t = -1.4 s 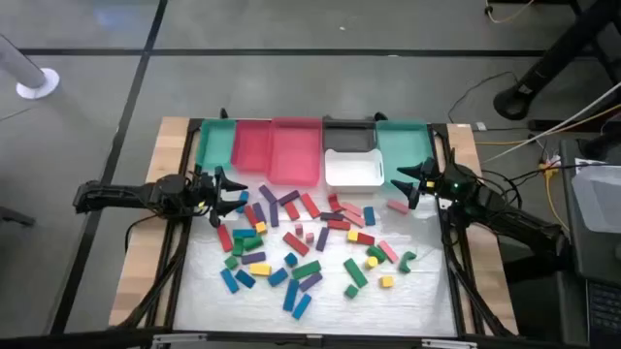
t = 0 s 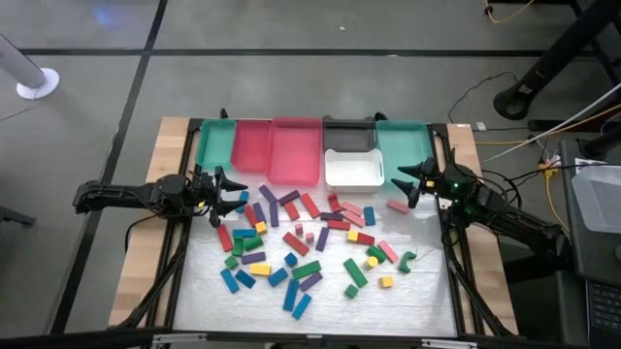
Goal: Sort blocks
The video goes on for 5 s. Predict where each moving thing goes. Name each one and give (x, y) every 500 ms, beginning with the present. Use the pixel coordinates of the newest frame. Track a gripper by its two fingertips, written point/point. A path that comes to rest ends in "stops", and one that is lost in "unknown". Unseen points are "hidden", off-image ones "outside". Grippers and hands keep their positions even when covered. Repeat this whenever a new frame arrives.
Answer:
robot's right gripper: (391, 180)/(398, 169) (391, 178)/(397, 167) (396, 179)/(401, 168) (397, 193)/(402, 183) (401, 206)/(409, 197) (401, 210)/(409, 199) (398, 211)/(405, 199) (397, 211)/(401, 204) (396, 208)/(399, 203) (401, 185)/(403, 179) (404, 173)/(404, 166)

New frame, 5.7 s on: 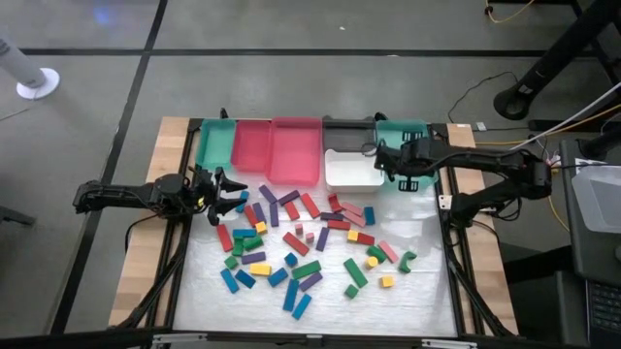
robot's left gripper: (248, 188)/(247, 200) (248, 189)/(247, 200) (247, 183)/(246, 195) (253, 184)/(253, 197) (242, 198)/(249, 207) (233, 198)/(243, 204) (237, 194)/(248, 199) (240, 196)/(247, 199) (240, 200)/(245, 202) (248, 196)/(252, 198) (243, 154)/(248, 156)
robot's right gripper: (406, 162)/(407, 154) (407, 157)/(409, 148) (404, 151)/(409, 138) (397, 155)/(402, 141) (397, 155)/(402, 142) (397, 155)/(402, 141) (397, 155)/(402, 142) (397, 155)/(402, 142) (394, 157)/(400, 145) stops

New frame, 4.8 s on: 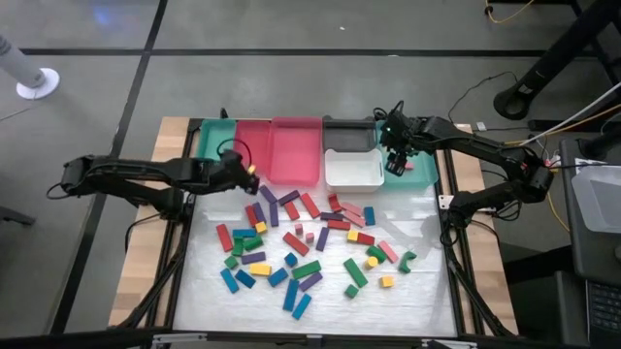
robot's left gripper: (248, 170)/(253, 172) (245, 141)/(251, 142) (245, 138)/(251, 140) (240, 134)/(249, 138) (245, 137)/(256, 141) (249, 141)/(259, 146) (251, 143)/(261, 148) (256, 149)/(265, 155) (266, 162)/(273, 169) (270, 186)/(274, 195) (262, 204)/(266, 213)
robot's right gripper: (393, 156)/(399, 144) (388, 158)/(394, 146) (382, 164)/(387, 151) (367, 186)/(369, 171) (338, 224)/(336, 209) (322, 241)/(319, 226) (312, 246)/(309, 232) (309, 242)/(308, 237) (318, 231)/(317, 228) (340, 195)/(339, 191) (385, 160)/(386, 156)

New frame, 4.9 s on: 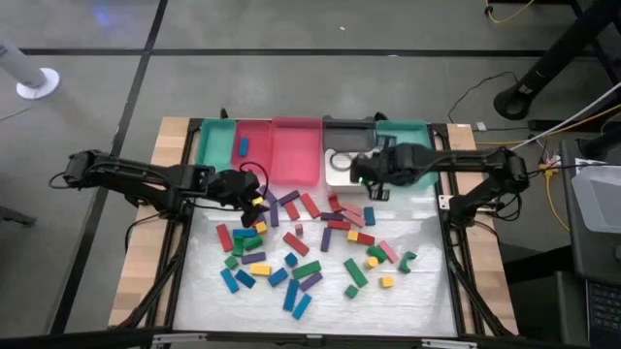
robot's left gripper: (265, 200)/(269, 210) (254, 214)/(257, 224) (249, 232)/(249, 243) (229, 236)/(225, 248) (224, 233)/(219, 244) (228, 231)/(223, 242) (224, 233)/(227, 244) (216, 235)/(228, 237) (219, 231)/(231, 230) stops
robot's right gripper: (378, 165)/(378, 161) (403, 153)/(405, 149) (406, 155)/(408, 149) (395, 154)/(400, 145) (391, 157)/(396, 148) stops

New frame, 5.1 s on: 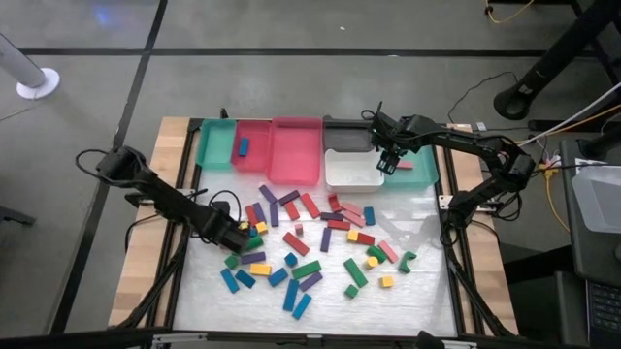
red rectangular block: hidden (233, 212) (216, 150) (210, 139) (211, 141) (215, 146) (219, 151) stops
robot's left gripper: (224, 231)/(231, 231) (233, 204)/(239, 203) (215, 145)/(221, 144) (206, 134)/(214, 132) (206, 134)/(215, 132) (202, 133)/(211, 132) (200, 136)/(213, 134) (208, 140)/(220, 141) stops
robot's right gripper: (389, 156)/(394, 146) (389, 156)/(394, 146) (389, 156)/(394, 146) (386, 150)/(392, 140) (376, 174)/(380, 163) (373, 221)/(375, 208) (366, 252)/(366, 238) (362, 278)/(356, 267) (356, 296)/(349, 285) (355, 298)/(348, 288) (352, 292)/(347, 285)

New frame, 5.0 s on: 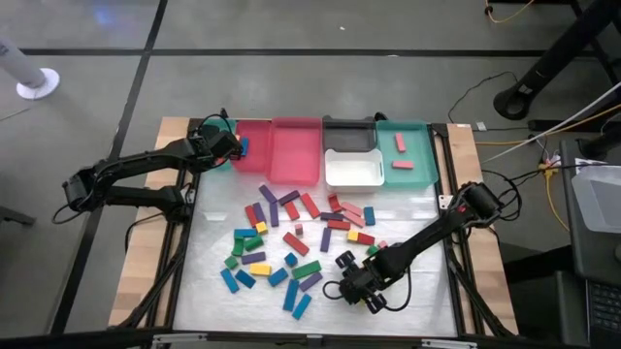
robot's left gripper: (211, 142)/(223, 143) (220, 147)/(231, 150) (231, 146)/(242, 150) (243, 154)/(253, 159) (251, 166)/(260, 171) (257, 181)/(265, 188) (258, 205)/(263, 213) (244, 233)/(248, 242) (244, 247)/(248, 256) (250, 239)/(254, 249) (250, 237)/(254, 247)
robot's right gripper: (352, 292)/(347, 285) (345, 272)/(340, 264) (326, 211)/(321, 203) (309, 163)/(307, 154) (302, 159)/(302, 150) (299, 158)/(300, 147) (299, 148)/(302, 135) (300, 122)/(304, 108) (336, 122)/(340, 109) (345, 118)/(351, 107) (340, 135)/(345, 124)

